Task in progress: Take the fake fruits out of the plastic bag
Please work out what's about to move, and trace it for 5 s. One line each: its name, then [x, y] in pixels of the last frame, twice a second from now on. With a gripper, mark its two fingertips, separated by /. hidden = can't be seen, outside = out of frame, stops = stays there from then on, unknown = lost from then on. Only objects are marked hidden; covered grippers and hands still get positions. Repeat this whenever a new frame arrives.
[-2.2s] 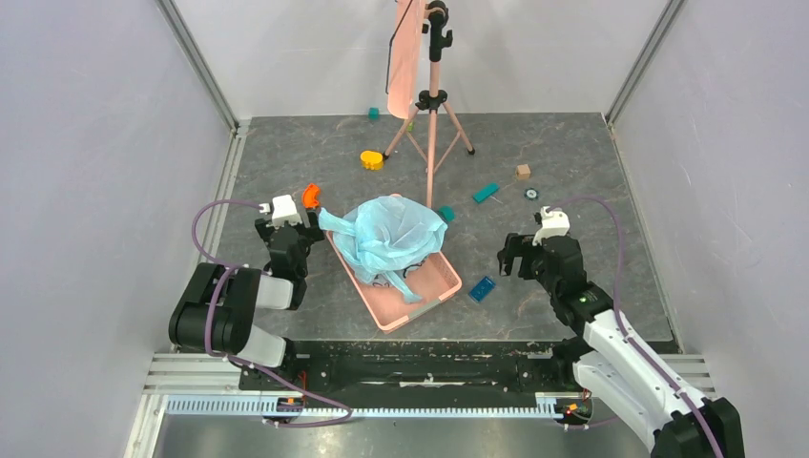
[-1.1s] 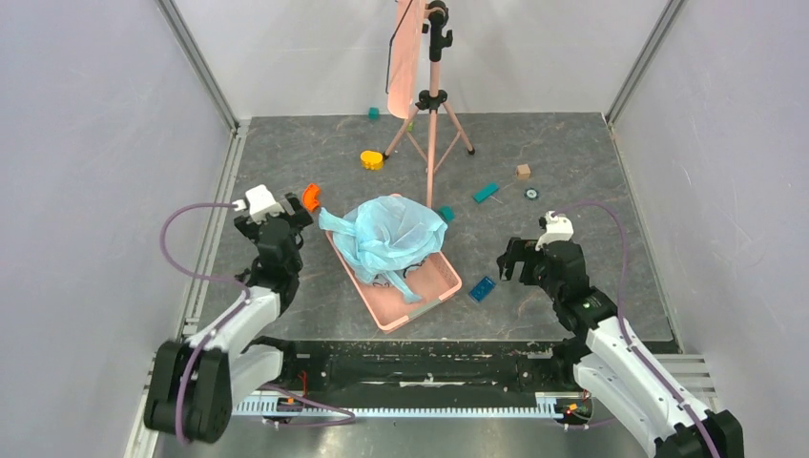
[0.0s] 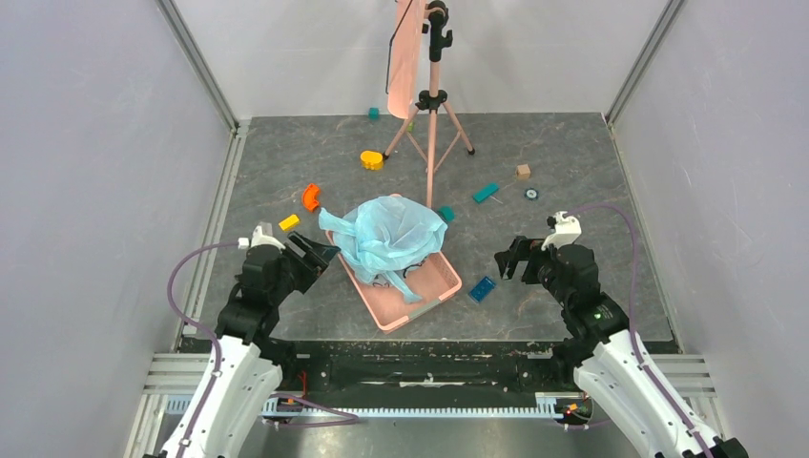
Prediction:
light blue printed plastic bag: [388, 239] [391, 239] [393, 237] [393, 237] [394, 235] [396, 229] [412, 233] [420, 236] [420, 237] [424, 238] [425, 243]
robot's left gripper: [322, 266]/[337, 249] [340, 265]/[355, 251] [346, 248]/[359, 238] [350, 250]/[360, 242] [347, 260]/[361, 249] [358, 244]/[358, 244] [405, 214]/[405, 214] [410, 226]/[410, 226] [410, 227]/[410, 227] [362, 220]/[362, 220] [365, 236]/[365, 236]
robot's right gripper: [496, 254]/[528, 253] [496, 255]/[529, 254] [497, 258]/[529, 258] [497, 258]/[530, 258] [497, 255]/[529, 252] [496, 253]/[528, 248] [474, 236]/[500, 211] [428, 259]/[449, 224] [440, 236]/[444, 230] [493, 208]/[493, 208] [482, 224]/[510, 213]

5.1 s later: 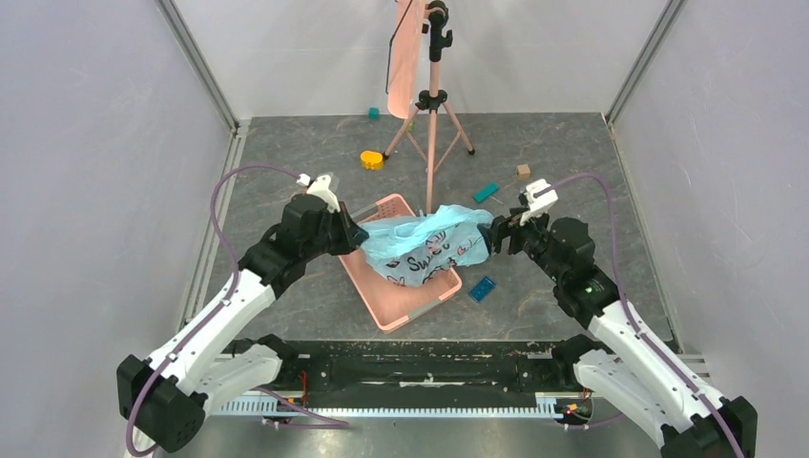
robot's left gripper: [366, 234]/[366, 234] [377, 214]/[377, 214] [378, 218]/[378, 218] [369, 219]/[369, 219] [357, 229]/[357, 229] [344, 215]/[375, 227] [372, 206]/[400, 231] [376, 210]/[401, 234] [377, 222]/[388, 231] [371, 209]/[374, 210] [372, 207]/[391, 226]
robot's right gripper: [479, 224]/[508, 209] [454, 227]/[472, 189] [447, 231]/[453, 206] [459, 207]/[459, 207] [463, 211]/[463, 211] [454, 209]/[454, 209] [445, 212]/[445, 212] [444, 215]/[444, 215] [447, 215]/[447, 215] [455, 213]/[455, 213] [457, 213]/[457, 213]

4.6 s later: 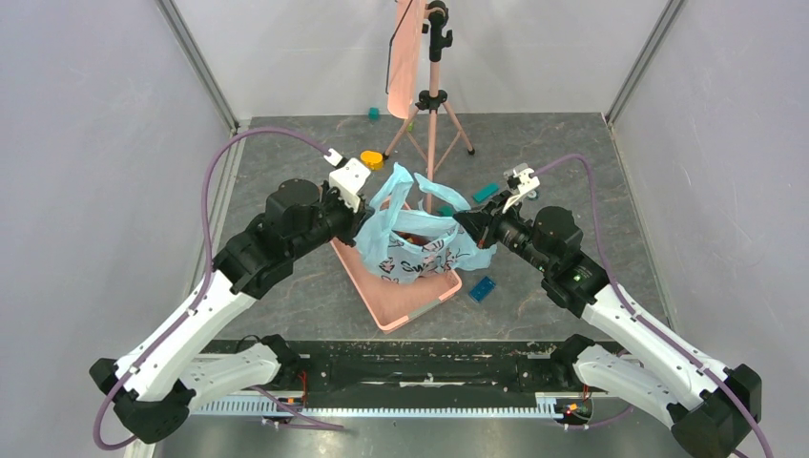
light blue printed plastic bag: [421, 237] [424, 239] [425, 240] [423, 236] [433, 230] [476, 223] [520, 225] [524, 243] [502, 253] stops
robot's left gripper: [373, 209]/[373, 209] [375, 208]/[395, 229] [385, 215]/[406, 234] [392, 221]/[393, 221] [394, 202]/[394, 202] [431, 188]/[431, 188] [490, 184]/[490, 184] [496, 221]/[496, 221] [469, 225]/[469, 225] [453, 228]/[453, 228] [459, 230]/[459, 230]
robot's right gripper: [456, 212]/[456, 212] [457, 213]/[457, 213] [457, 213]/[457, 213] [457, 213]/[457, 213] [471, 187]/[471, 187] [546, 157]/[546, 157] [602, 170]/[602, 170] [572, 206]/[572, 206] [536, 205]/[536, 205] [524, 208]/[541, 206] [515, 198]/[539, 190]

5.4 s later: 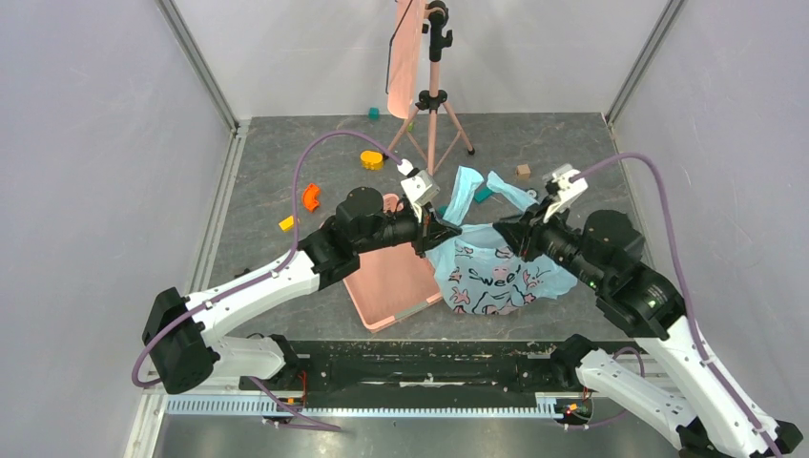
light blue printed plastic bag: [498, 257] [497, 259] [496, 267] [496, 275] [496, 283] [498, 287] [500, 289] [501, 290] [502, 289] [500, 287] [497, 284]
robot's left gripper: [461, 229]/[461, 229] [464, 232]/[464, 232] [467, 237]/[467, 237] [466, 244]/[466, 244] [464, 267]/[464, 267] [453, 269]/[461, 281] [457, 251]/[457, 251] [495, 308]/[495, 308] [504, 290]/[504, 290] [486, 302]/[486, 302] [480, 307]/[480, 307]
robot's right gripper: [494, 221]/[498, 219] [486, 246]/[489, 245] [492, 243]/[496, 242] [496, 270]/[500, 269] [495, 286]/[502, 284] stops

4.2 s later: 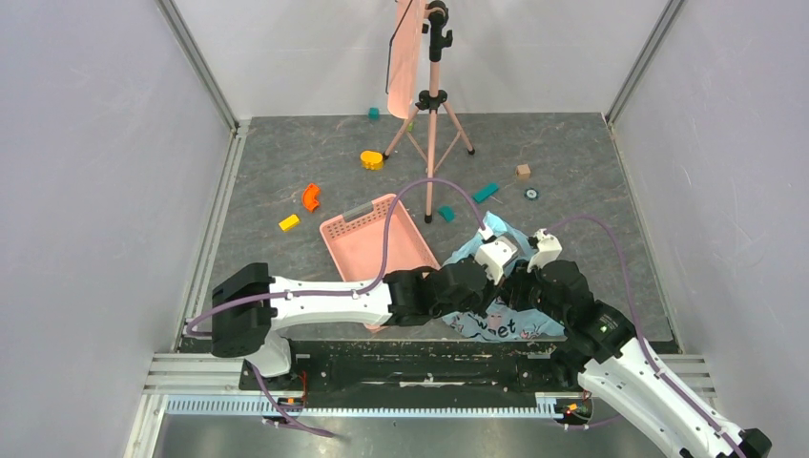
robot's left gripper: [501, 290]/[501, 290] [480, 306]/[480, 306] [479, 308]/[479, 308] [475, 311]/[475, 311] [474, 313]/[474, 313] [493, 296]/[493, 296] [493, 306]/[493, 306] [483, 325]/[483, 325] stops
robot's right gripper: [494, 286]/[496, 285] [494, 288]/[497, 287] [495, 282]/[499, 282] [505, 259]/[510, 260] [496, 268]/[502, 269] [496, 285]/[498, 285] [496, 302]/[499, 302] [505, 310]/[509, 310] [499, 304]/[507, 303] [498, 298]/[500, 298] [499, 297]/[503, 297]

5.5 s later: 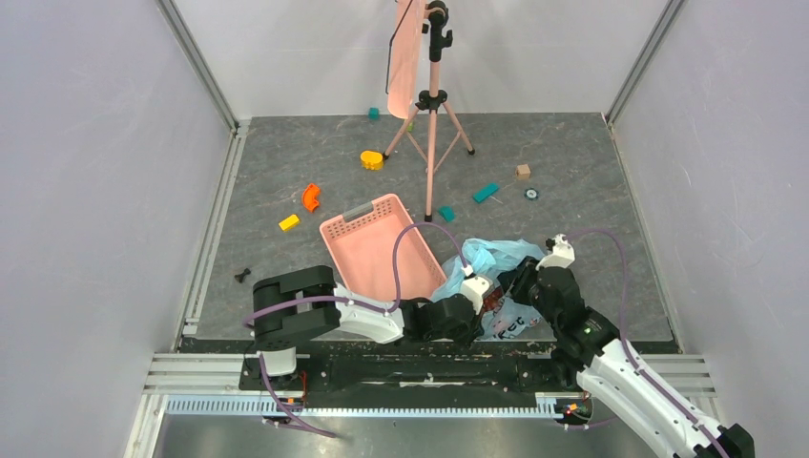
robot's right gripper: [500, 275]/[508, 277] [497, 266]/[510, 271] [491, 256]/[514, 263] [489, 266]/[505, 265] [495, 280]/[497, 280] [492, 288]/[492, 288] [494, 294]/[494, 294] [489, 273]/[489, 273] [493, 250]/[493, 250] [497, 214]/[497, 214] [489, 222]/[489, 222]

